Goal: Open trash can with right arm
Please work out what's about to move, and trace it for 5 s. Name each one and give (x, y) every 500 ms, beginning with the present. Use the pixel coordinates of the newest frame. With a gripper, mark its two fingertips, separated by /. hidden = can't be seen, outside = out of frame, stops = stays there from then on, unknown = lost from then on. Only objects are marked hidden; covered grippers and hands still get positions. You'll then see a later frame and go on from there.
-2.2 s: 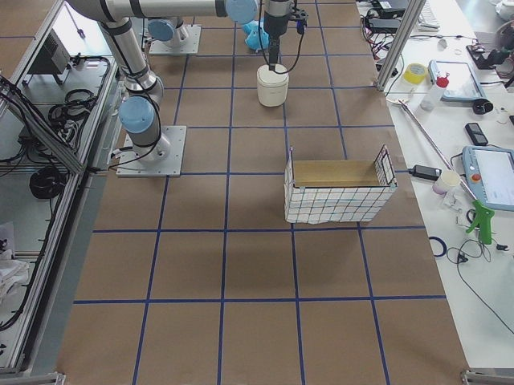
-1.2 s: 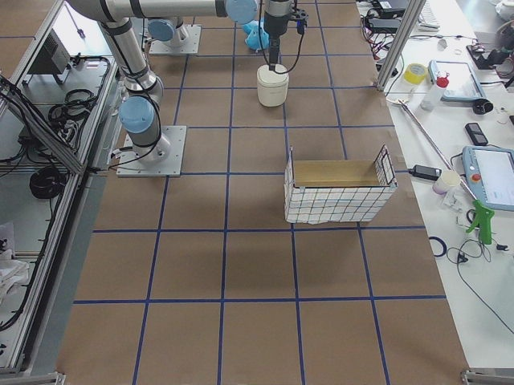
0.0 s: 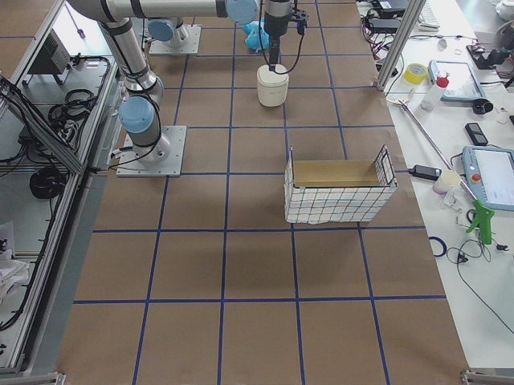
robot's right gripper: (272, 55)/(272, 70) (272, 55)/(272, 70) (272, 54)/(272, 70) (272, 55)/(272, 70) (273, 55)/(272, 70) (273, 55)/(272, 69) (271, 57)/(271, 62) (273, 62)/(273, 62) (274, 68)/(274, 68) (273, 78)/(273, 78) (272, 80)/(272, 80)

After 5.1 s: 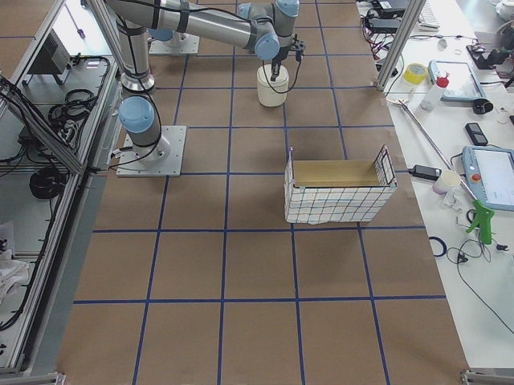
robot's right gripper: (272, 80)/(272, 80) (272, 79)/(272, 79) (272, 79)/(272, 79) (272, 80)/(272, 80) (275, 76)/(274, 76) (278, 62)/(278, 68) (280, 54)/(280, 62) (284, 52)/(283, 67) (279, 55)/(279, 71) stops

